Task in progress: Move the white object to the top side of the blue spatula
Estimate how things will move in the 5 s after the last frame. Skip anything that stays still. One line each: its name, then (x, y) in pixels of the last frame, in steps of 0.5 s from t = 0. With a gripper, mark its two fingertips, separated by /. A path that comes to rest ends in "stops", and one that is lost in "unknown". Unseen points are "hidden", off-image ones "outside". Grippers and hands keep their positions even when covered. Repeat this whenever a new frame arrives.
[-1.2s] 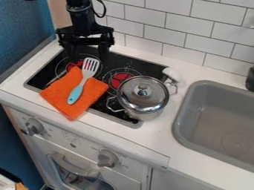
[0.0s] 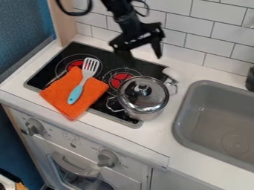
white toy mushroom: (171, 76) (171, 76) (172, 76) (174, 78) (161, 69) (143, 59) (125, 57) (108, 54) (98, 53) (92, 56) (90, 56)
black robot gripper: (132, 66)/(159, 58) (154, 73)/(181, 64) (161, 78)/(184, 73) (166, 79)/(183, 77) (154, 70)/(169, 67) (137, 60)/(152, 56) (119, 57)/(133, 54) (102, 55)/(115, 51) (91, 54)/(104, 52) (80, 55)/(103, 51) (79, 46)/(103, 40)

